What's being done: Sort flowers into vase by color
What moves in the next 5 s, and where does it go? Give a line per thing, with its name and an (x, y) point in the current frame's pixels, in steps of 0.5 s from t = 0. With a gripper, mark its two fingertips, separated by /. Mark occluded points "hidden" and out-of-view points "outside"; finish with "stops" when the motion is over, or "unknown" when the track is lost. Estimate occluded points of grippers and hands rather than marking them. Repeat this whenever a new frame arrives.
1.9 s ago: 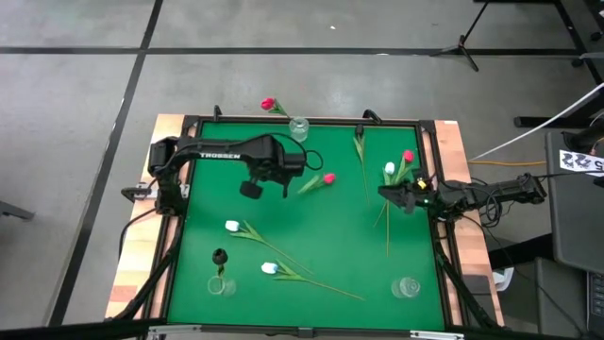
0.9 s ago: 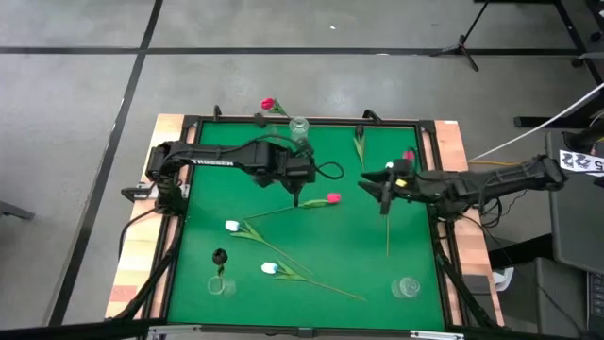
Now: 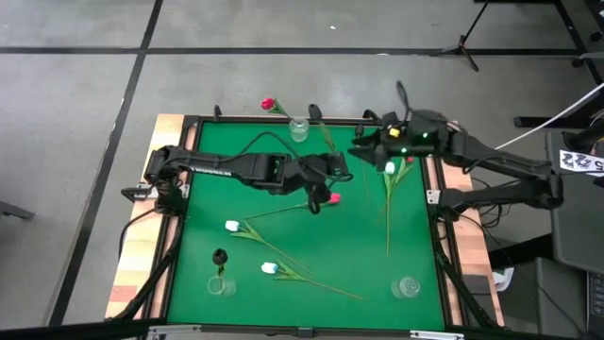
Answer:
black tulip: (330, 149) (343, 155) (345, 157) (346, 157) (346, 156) (345, 153) (343, 144) (344, 128) (345, 125) stops
robot's left gripper: (340, 159)/(340, 159) (350, 166)/(350, 166) (351, 168)/(351, 168) (352, 168)/(352, 168) (351, 168)/(351, 168) (357, 181)/(352, 182) (348, 155)/(348, 169) (341, 154)/(345, 168) (347, 152)/(350, 165) (348, 151)/(348, 153) (347, 150)/(347, 151)
robot's right gripper: (349, 151)/(352, 142) (345, 158)/(346, 148) (343, 162)/(343, 152) (341, 159)/(341, 155) (341, 157)/(341, 156) (341, 157)/(341, 156) (339, 150)/(339, 148) (339, 137)/(339, 136) (339, 134)/(339, 133) (340, 133)/(339, 132) (341, 138)/(339, 130)

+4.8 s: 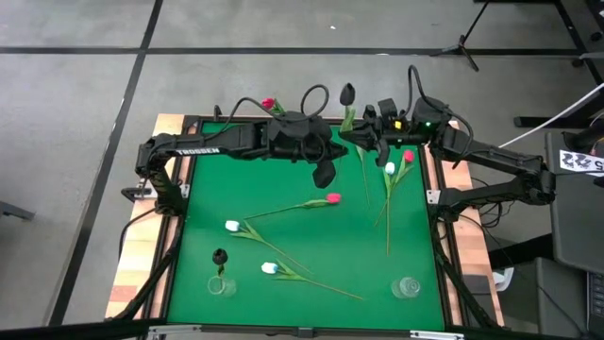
black tulip: (346, 125) (338, 117) (279, 105) (233, 156) (192, 196) (160, 212) (152, 243) (167, 251) (150, 233) (124, 242) (131, 260)
black tulip: (220, 266) (220, 266) (220, 266) (220, 266) (217, 265) (208, 261) stops
robot's left gripper: (347, 151)/(348, 151) (339, 139)/(340, 140) (290, 117)/(290, 118) (253, 179)/(253, 179) (215, 226)/(215, 226) (185, 227)/(185, 227) (187, 263)/(187, 263) (194, 265)/(194, 265) (186, 240)/(186, 240) (148, 269)/(148, 270) (180, 288)/(180, 288)
robot's right gripper: (340, 135)/(339, 132) (348, 142)/(344, 129) (366, 146)/(362, 132) (364, 143)/(362, 130) (363, 137)/(363, 125) (359, 136)/(360, 125) (356, 136)/(357, 126) (354, 135)/(356, 126) stops

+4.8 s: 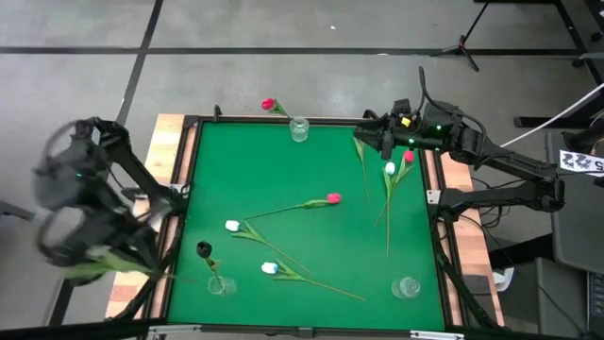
black tulip: (118, 265) (151, 251) (171, 249) (176, 251) (176, 254) (183, 255) (189, 254) (197, 261) (201, 272) stops
robot's left gripper: (164, 281)/(163, 281) (179, 273)/(179, 274) (199, 267)/(199, 267) (201, 267)/(201, 267) (198, 270)/(198, 271) (205, 270)/(205, 270) (210, 268)/(210, 268) (214, 276)/(214, 276) (219, 285)/(219, 286) stops
robot's right gripper: (354, 132)/(358, 124) (354, 135)/(359, 127) (354, 137)/(359, 130) (354, 138)/(360, 130) (354, 138)/(359, 130) (350, 139)/(355, 132) (345, 140)/(351, 132) stops

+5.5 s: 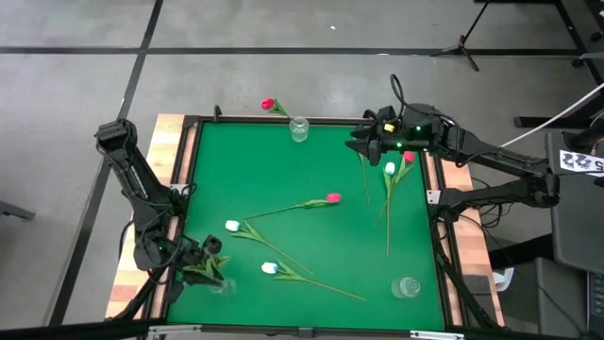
black tulip: (201, 271) (195, 280) (195, 279) (194, 279) (193, 279) (192, 280) (191, 282) stops
robot's left gripper: (223, 282)/(220, 286) (217, 288)/(209, 298) (206, 294)/(198, 302) (217, 281)/(209, 292) (212, 285)/(199, 301) (206, 289)/(194, 304) (200, 289)/(187, 302) (198, 281)/(189, 294) (191, 267)/(183, 276) (208, 237)/(203, 243) (219, 192)/(218, 200)
robot's right gripper: (345, 143)/(350, 134) (345, 143)/(350, 134) (345, 143)/(350, 134) (345, 145)/(350, 135) (345, 146)/(350, 136) (345, 146)/(350, 136) (345, 146)/(350, 136) (345, 147)/(350, 136) (345, 147)/(350, 136) (345, 146)/(350, 136) (353, 133)/(363, 125)

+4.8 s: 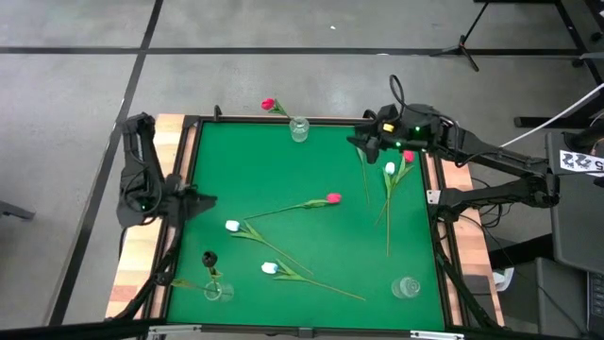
black tulip: (361, 155) (361, 155) (361, 155) (361, 155) (361, 155) (361, 155) (361, 155) (361, 155) (359, 151) (345, 137) (332, 122)
robot's left gripper: (218, 199)/(216, 205) (220, 184)/(217, 192) (207, 154)/(204, 163) (208, 156)/(206, 165) (210, 158)/(208, 166) (210, 158)/(209, 167) (210, 157)/(209, 166) (210, 157)/(209, 166) (210, 158)/(209, 167) (212, 165)/(209, 174) (209, 175)/(198, 188)
robot's right gripper: (347, 137)/(355, 127) (366, 132)/(380, 128) (359, 153)/(374, 148) (357, 157)/(370, 153) (355, 159)/(368, 155) (359, 159)/(367, 157) (358, 161)/(366, 159) (360, 159)/(362, 159) (358, 159)/(358, 159) (347, 136)/(347, 136) (329, 128)/(329, 128)

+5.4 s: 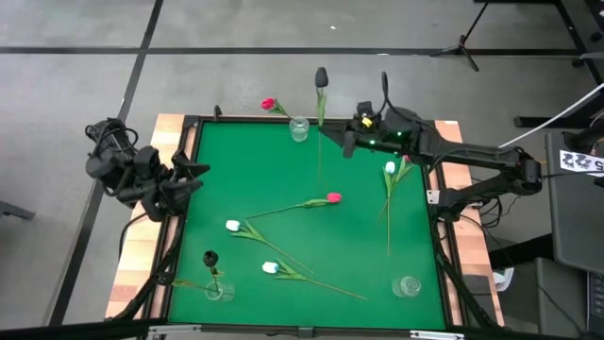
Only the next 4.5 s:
black tulip: (321, 110) (285, 125) (264, 136) (263, 155) (259, 197) (246, 243) (222, 284) (205, 268) stops
robot's left gripper: (211, 169)/(204, 184) (218, 170)/(210, 185) (232, 160)/(228, 173) (248, 158)/(243, 172) (201, 132)/(195, 143) (202, 132)/(196, 143) (201, 133)/(196, 143) (189, 131)/(180, 141) (194, 136)/(188, 146) (195, 136)/(188, 146)
robot's right gripper: (318, 128)/(318, 128) (279, 142)/(279, 141) (265, 153)/(265, 153) (264, 156)/(264, 156) (257, 208)/(257, 207) (243, 258)/(243, 257) (214, 286)/(214, 284) (206, 277)/(206, 275) stops

